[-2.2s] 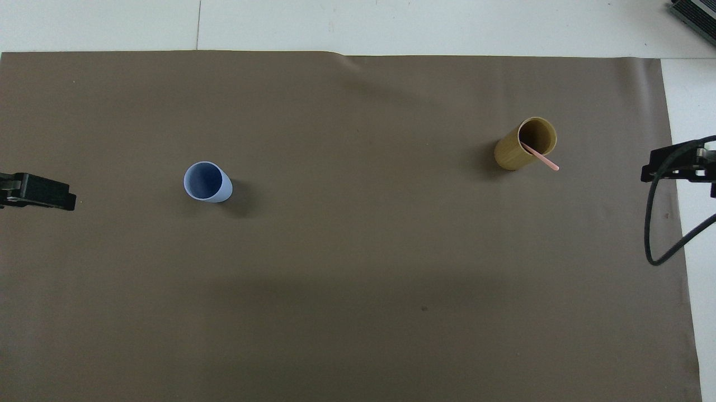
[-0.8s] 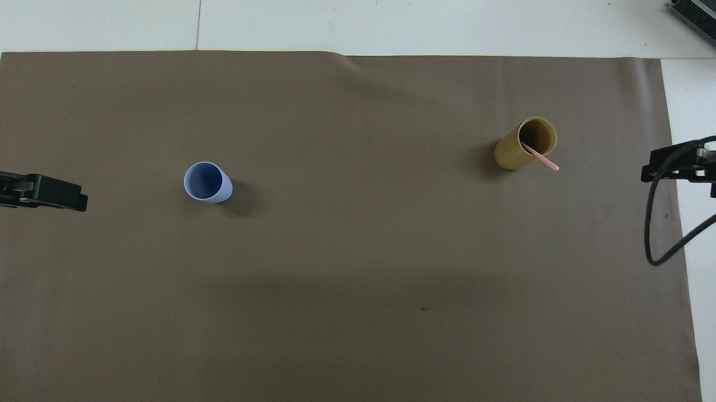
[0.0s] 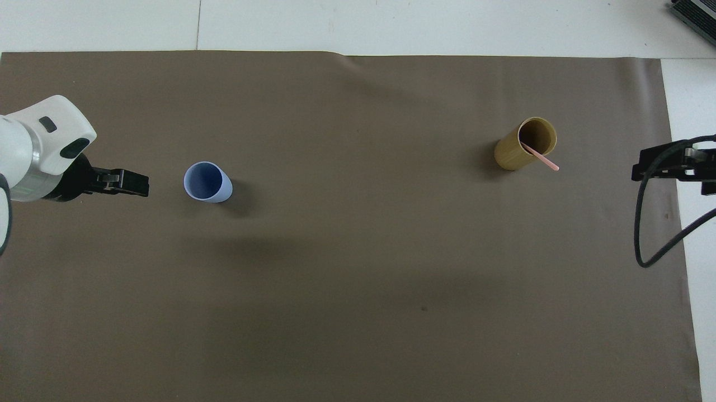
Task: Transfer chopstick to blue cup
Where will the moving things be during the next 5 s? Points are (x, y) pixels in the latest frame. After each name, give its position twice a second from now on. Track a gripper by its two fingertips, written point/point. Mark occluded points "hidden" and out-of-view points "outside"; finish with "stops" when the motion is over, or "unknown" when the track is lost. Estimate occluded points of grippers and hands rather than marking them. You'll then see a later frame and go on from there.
blue cup: (208, 182) (208, 182) (208, 182) (208, 181) (213, 173) (256, 169) (337, 192) (369, 195) stops
robot's left gripper: (136, 186)/(82, 184) (180, 179)/(133, 186) (197, 175)/(155, 184) (187, 182)/(175, 185) (179, 171)/(177, 171) (226, 165)/(223, 165) (323, 193)/(321, 194) (352, 201)/(350, 202) (360, 196)/(349, 198) (347, 168)/(302, 177) (241, 163)/(188, 164)
robot's right gripper: (700, 186)/(636, 173) (692, 186)/(628, 174) (692, 186)/(628, 174) (692, 186)/(628, 174) (692, 186)/(628, 174) (692, 186)/(628, 174) (690, 185)/(626, 173) (681, 176)/(619, 165) (638, 154)/(581, 148) (585, 164)/(545, 166) (560, 168)/(537, 171)

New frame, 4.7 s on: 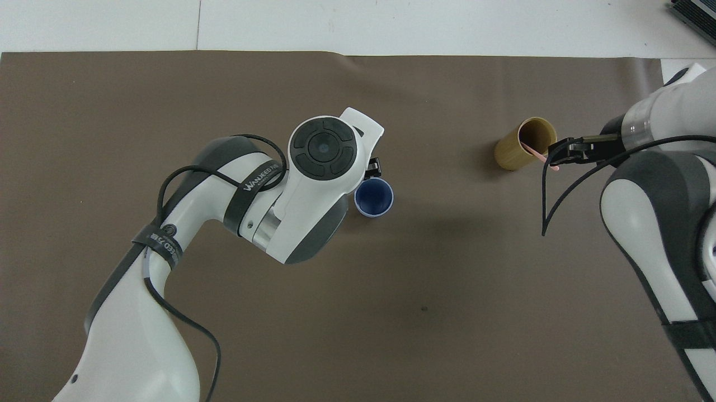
pink chopstick: (535, 153) (535, 153) (537, 141) (548, 166) (454, 190) (405, 199) (390, 200) (375, 209) (368, 218) stops
robot's left gripper: (309, 161)/(260, 167) (197, 169)/(142, 167) (124, 186)/(66, 179) (98, 182)/(33, 174) (73, 190)/(2, 183) (65, 200)/outside (67, 203)/outside stops
robot's right gripper: (571, 168)/(535, 172) (552, 168)/(545, 169) (577, 164)/(572, 165) (579, 186)/(574, 186) (463, 203)/(458, 200) (403, 218)/(399, 214) (387, 208)/(383, 205) (393, 214)/(381, 203) (463, 194)/(421, 162) (606, 181)/(548, 165) (703, 201)/(630, 194)

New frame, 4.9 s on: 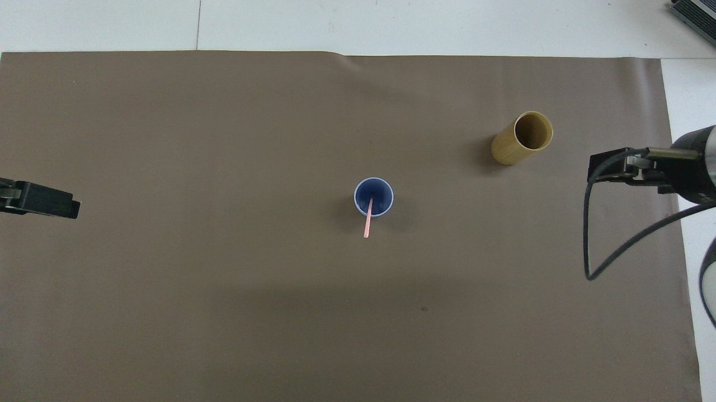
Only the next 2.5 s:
robot's left gripper: (66, 205)/outside (48, 204)/outside (52, 204)/outside (50, 206)/outside stops
robot's right gripper: (685, 193)/(615, 187) outside/(645, 192) (715, 207)/(642, 199) (713, 208)/(641, 199) stops

